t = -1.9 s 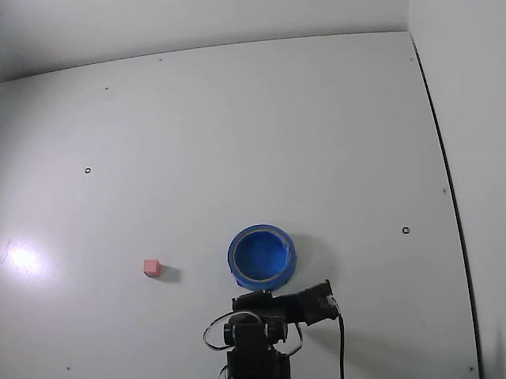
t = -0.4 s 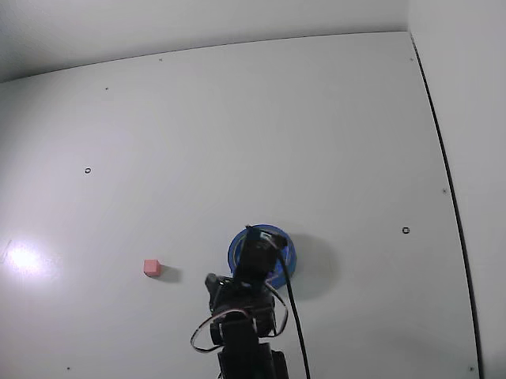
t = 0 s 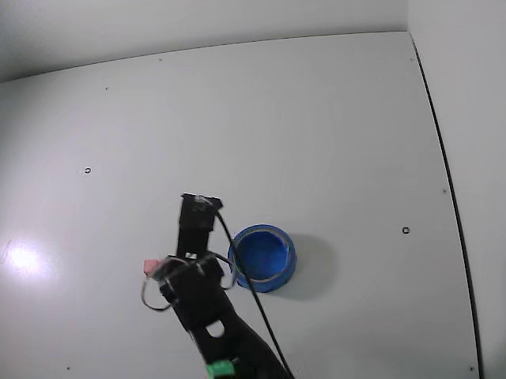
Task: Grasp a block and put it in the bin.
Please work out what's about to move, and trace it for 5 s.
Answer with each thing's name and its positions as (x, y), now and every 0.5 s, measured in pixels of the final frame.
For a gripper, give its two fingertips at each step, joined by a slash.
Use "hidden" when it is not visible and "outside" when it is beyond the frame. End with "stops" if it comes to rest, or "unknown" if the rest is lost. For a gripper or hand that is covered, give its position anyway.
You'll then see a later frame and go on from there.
gripper: (184, 273)/(218, 289) (160, 273)/(192, 285) (158, 271)/(189, 281) (157, 269)/(187, 279) (156, 268)/(185, 278) (155, 266)/(182, 275) (155, 264)/(164, 267) (222, 223)/(229, 230) (266, 236)/(272, 246) (267, 241)/(279, 260) (267, 212)/(277, 227)

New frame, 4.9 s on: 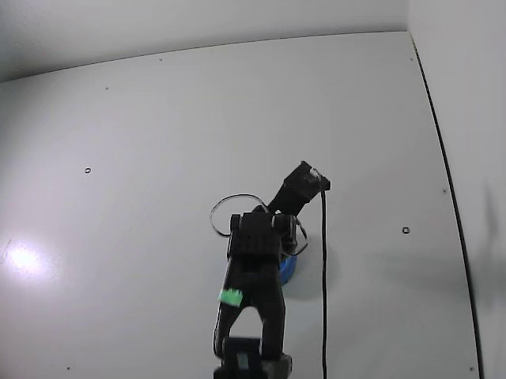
gripper: (269, 227)/(282, 247) (255, 194)/(256, 195) (265, 231)/(265, 233) (266, 288)/(266, 288) (264, 304)/(264, 304) stops

